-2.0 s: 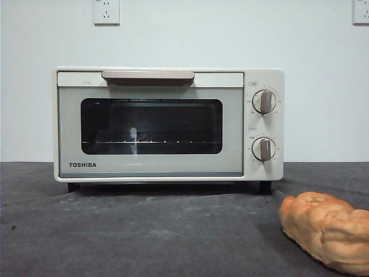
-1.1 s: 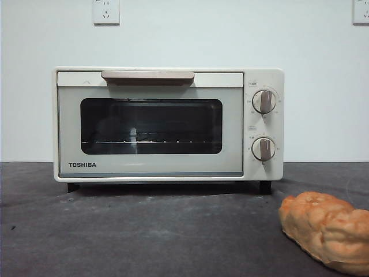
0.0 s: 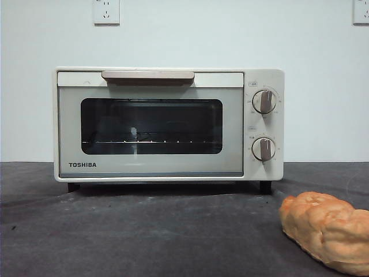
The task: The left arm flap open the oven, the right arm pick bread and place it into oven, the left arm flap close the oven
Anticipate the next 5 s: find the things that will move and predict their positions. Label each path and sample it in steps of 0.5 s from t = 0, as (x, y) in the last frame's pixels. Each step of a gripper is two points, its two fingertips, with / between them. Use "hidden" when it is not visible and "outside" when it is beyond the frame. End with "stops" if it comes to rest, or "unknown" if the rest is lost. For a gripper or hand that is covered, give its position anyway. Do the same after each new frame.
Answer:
golden bread loaf: (331, 233) (331, 233) (331, 233) (331, 233) (329, 192) (325, 92) (331, 48) (335, 45) (336, 45) (332, 48) (272, 69)
oven door with glass window: (150, 124) (150, 124) (150, 124) (150, 124) (150, 124) (150, 124) (150, 124) (150, 124) (144, 137) (141, 181) (141, 193)
left gripper: outside outside outside outside outside (74, 10)/(78, 7) (120, 54)/(123, 51) (139, 70)/(143, 68) (126, 108)/(132, 105) (112, 98)/(119, 96) (46, 36)/(53, 33)
right gripper: outside outside (314, 142)/(365, 163) (283, 211)/(336, 212) (296, 189)/(332, 177) (294, 88)/(332, 79) (304, 44)/(341, 36) (308, 41)/(346, 33) (309, 42)/(346, 33) (305, 45)/(343, 37) (244, 63)/(280, 64)

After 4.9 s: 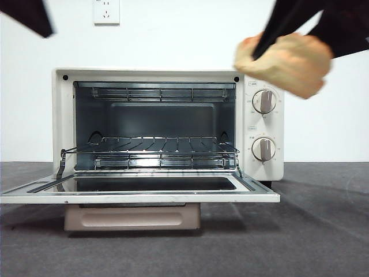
golden bread loaf: (284, 65) (186, 103) (176, 124) (175, 130) (170, 133) stops
left gripper: (46, 36)/(53, 33) outside outside outside outside outside outside outside outside (15, 124)/(20, 121) (13, 157)/(19, 153)
right gripper: (254, 58)/(291, 59) (168, 95)/(199, 98) (164, 115)/(190, 118) (161, 118)/(194, 125) (156, 110)/(200, 121) (157, 52)/(205, 73) (209, 5)/(249, 25) (253, 0)/(286, 35) (264, 0)/(298, 30) (271, 0)/(304, 38) (274, 0)/(306, 41)

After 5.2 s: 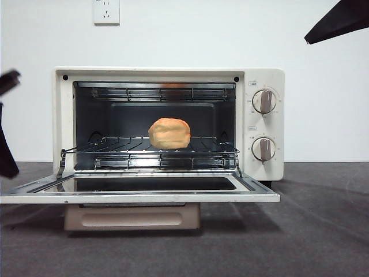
golden bread loaf: (170, 134) (170, 133) (171, 129) (172, 124) (173, 129) stops
oven door with glass window: (141, 193) (141, 191) (143, 175) (146, 134) (150, 124) stops
left gripper: (12, 177)/(18, 173) (21, 214)/(27, 209) (37, 198)/(42, 193) (55, 161)/(58, 157) (65, 136)/(67, 132) (26, 53)/(30, 48) outside outside outside outside outside
right gripper: (274, 0)/(306, 41) (274, 0)/(306, 40) (274, 0)/(306, 40) (274, 0)/(306, 41) (274, 0)/(307, 42) (274, 0)/(308, 40) (273, 0)/(308, 36) (262, 0)/(295, 23) (257, 0)/(289, 17) (255, 0)/(287, 15) (255, 0)/(287, 14)

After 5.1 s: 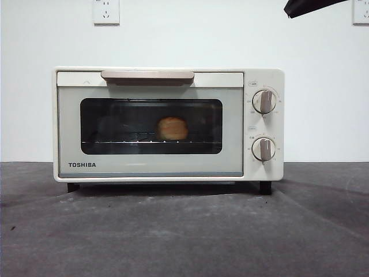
right gripper: (255, 0)/(287, 14) (255, 0)/(287, 14) (255, 0)/(287, 14) (255, 0)/(287, 14) (255, 0)/(287, 14) (265, 0)/(299, 6) outside outside outside outside outside

